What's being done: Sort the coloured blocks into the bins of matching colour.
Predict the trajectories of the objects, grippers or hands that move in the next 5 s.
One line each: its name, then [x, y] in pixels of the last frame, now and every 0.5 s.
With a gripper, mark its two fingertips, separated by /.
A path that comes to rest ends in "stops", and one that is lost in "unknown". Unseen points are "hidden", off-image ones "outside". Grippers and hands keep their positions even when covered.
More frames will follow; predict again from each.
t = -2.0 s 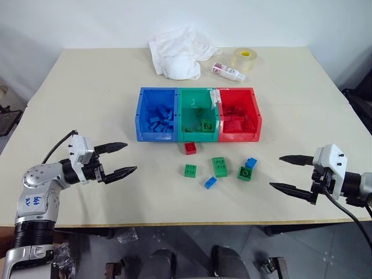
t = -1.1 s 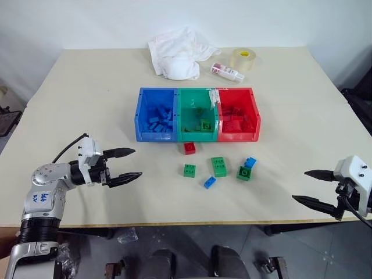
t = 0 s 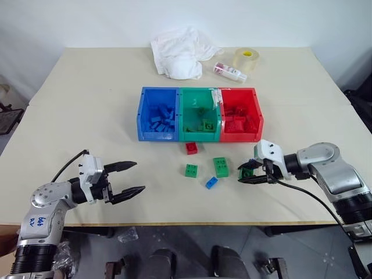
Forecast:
dark green square block: [246, 173] [242, 153] [201, 105] [189, 112] [191, 111] [193, 111] [191, 111] hidden hidden [186, 111] [190, 111]
tall blue block: [252, 163] [248, 163] [245, 161] [246, 162] [249, 162] [250, 162] [245, 159] [177, 113] [144, 123] [148, 123] [153, 123]
long green block: [221, 167] [218, 167] [214, 167] [215, 167] [218, 167] [219, 167] [217, 167] [213, 166] [210, 166] [213, 166] [217, 166]
small flat blue block: [212, 183] [209, 183] [206, 183] [206, 183] [209, 183] [210, 183] [208, 183] [205, 183] [202, 183] [205, 183] [208, 182]
green square block: [191, 171] [188, 171] [185, 171] [186, 171] [188, 171] [189, 171] [188, 171] [184, 171] [181, 172] [184, 171] [187, 171]
red square block: [191, 148] [188, 148] [184, 149] [185, 149] [188, 148] [189, 148] [187, 148] [184, 149] [180, 149] [183, 149] [187, 148]
left gripper: [137, 163]/[145, 187] [139, 159]/[148, 183] [146, 157]/[153, 180] [153, 153]/[160, 178] [152, 153]/[158, 178] [149, 155]/[156, 180] [145, 159]/[153, 183] [146, 153]/[155, 177] [150, 152]/[159, 177] [151, 155]/[158, 178] [144, 153]/[152, 177]
right gripper: [238, 168]/[238, 180] [234, 148]/[233, 159] [195, 97]/[189, 109] [212, 98]/[203, 122] [251, 148]/[244, 172] [249, 154]/[241, 173] [242, 154]/[238, 163] [177, 108]/[170, 120] [159, 94]/[146, 117] [212, 132]/[206, 157] [266, 162]/[259, 187]

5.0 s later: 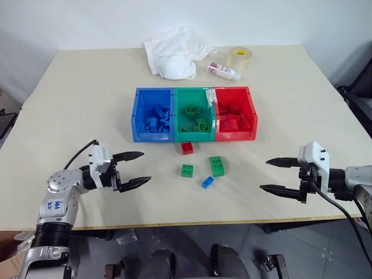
tall blue block: [153, 123] [155, 122] [152, 122] [150, 122] [149, 123] [152, 122] [153, 122] [153, 122] [153, 122] [147, 123] [146, 124]
long green block: [217, 166] [218, 166] [208, 153] [197, 137] [186, 121] [188, 121] [188, 120] [188, 120] [188, 120] [183, 122] [182, 122]
small flat blue block: [208, 182] [209, 183] [207, 183] [206, 183] [205, 183] [207, 183] [207, 182] [206, 179] [204, 177] [168, 127] [154, 118]
left gripper: [144, 153]/[152, 177] [147, 156]/[155, 181] [147, 158]/[155, 183] [147, 156]/[155, 181] [146, 155]/[155, 180] [149, 153]/[156, 177] [150, 154]/[156, 179] [150, 161]/[155, 187] [149, 168]/[153, 196] [155, 163]/[159, 191] [157, 160]/[161, 188]
right gripper: [266, 162]/[259, 187] [226, 157]/[221, 179] [215, 139]/[210, 161] [207, 118]/[199, 140] [199, 97]/[189, 119] [231, 134]/[226, 159] [249, 163]/[247, 187] [227, 168]/[225, 184] [204, 173]/[203, 182] [170, 122]/[168, 131] [175, 111]/[171, 126]

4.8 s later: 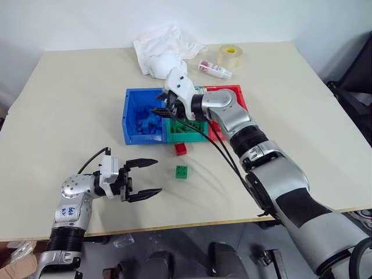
dark green square block: hidden hidden [189, 109] [189, 109] [190, 108] [189, 108] [187, 108] [187, 108] [189, 108] [196, 108] [200, 108]
tall blue block: [145, 124] [147, 123] [149, 123] [150, 122] [151, 122] [149, 122] [146, 123] [148, 123] [150, 123] [156, 121] [160, 121]
long green block: [181, 122] [184, 121] [186, 120] [187, 120] [187, 120] [185, 120] [183, 120] [184, 120] [185, 120] [191, 120] [195, 120]
small flat blue block: [153, 117] [155, 119] [157, 121] [158, 121] [158, 121] [156, 121] [153, 121] [155, 121] [158, 121] [163, 120] [168, 120]
green square block: [181, 172] [184, 171] [186, 171] [186, 171] [187, 171] [190, 142] [196, 112] [198, 112] [199, 112] [205, 112] [210, 112]
red square block: [181, 149] [183, 149] [185, 148] [186, 148] [187, 148] [185, 148] [183, 149] [184, 148] [186, 148] [191, 148] [195, 148]
left gripper: [158, 162]/[162, 189] [156, 159]/[160, 186] [153, 156]/[157, 183] [153, 156]/[157, 183] [152, 160]/[157, 188] [153, 160]/[158, 188] [153, 159]/[159, 185] [147, 155]/[156, 179] [116, 176]/[128, 199] [156, 152]/[171, 173] [187, 146]/[199, 164]
right gripper: [156, 98]/[151, 110] [203, 130]/[200, 150] [250, 162]/[249, 189] [220, 159]/[219, 185] [190, 161]/[189, 179] [189, 131]/[185, 146] [195, 98]/[187, 117] [213, 133]/[212, 158] [238, 153]/[239, 177] [234, 149]/[234, 173] [241, 153]/[236, 178]

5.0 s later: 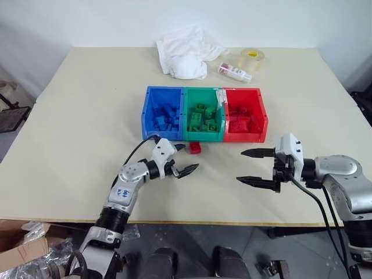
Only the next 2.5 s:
tall blue block: [160, 121] [168, 120] [167, 119] [164, 119] [159, 120] [156, 120]
small flat blue block: [168, 120] [176, 119] [175, 119] [172, 119] [166, 119] [164, 119]
red square block: [195, 148] [201, 149] [225, 136] [240, 121] [239, 119] [239, 117]
left gripper: [187, 146]/[199, 164] [196, 144]/[205, 157] [221, 132]/[228, 143] [224, 124]/[232, 137] [197, 138]/[204, 158] [169, 155]/[174, 181]
right gripper: [241, 153]/[236, 178] [245, 151]/[238, 176] [260, 149]/[249, 172] [266, 146]/[254, 170] [263, 142]/[252, 165] [258, 140]/[250, 164]

